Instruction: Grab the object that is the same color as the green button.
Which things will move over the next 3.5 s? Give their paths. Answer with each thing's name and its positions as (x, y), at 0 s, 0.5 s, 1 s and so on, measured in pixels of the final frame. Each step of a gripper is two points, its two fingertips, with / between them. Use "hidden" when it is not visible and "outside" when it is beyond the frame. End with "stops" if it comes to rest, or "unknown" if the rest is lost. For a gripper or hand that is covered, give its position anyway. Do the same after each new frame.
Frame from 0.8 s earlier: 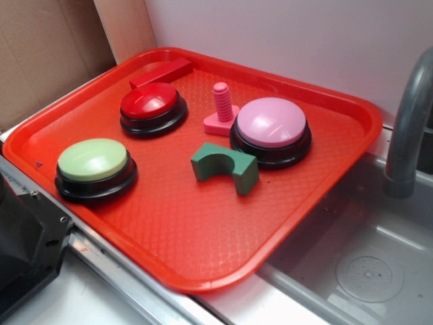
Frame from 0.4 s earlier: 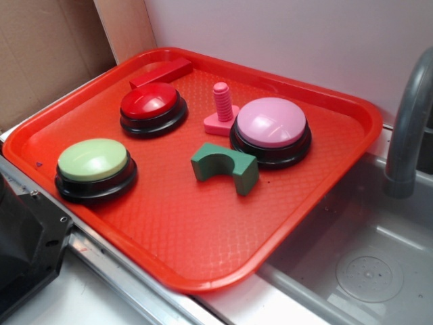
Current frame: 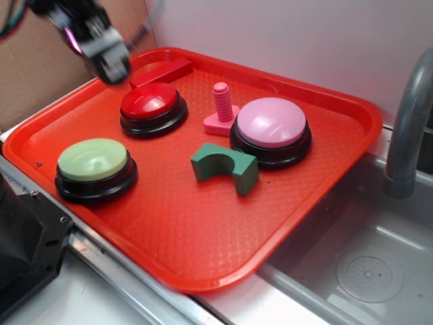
green arch block: (225, 167) (225, 167) (225, 167) (226, 166) (220, 163) (171, 131) (118, 64) (96, 10)
robot's right gripper: (93, 55)/(117, 76) (160, 136)/(182, 167) (193, 164)/(216, 196) (206, 161)/(229, 190) (208, 167)/(222, 184) (155, 132)/(169, 146) (87, 80)/(107, 89) (74, 22)/(97, 27)

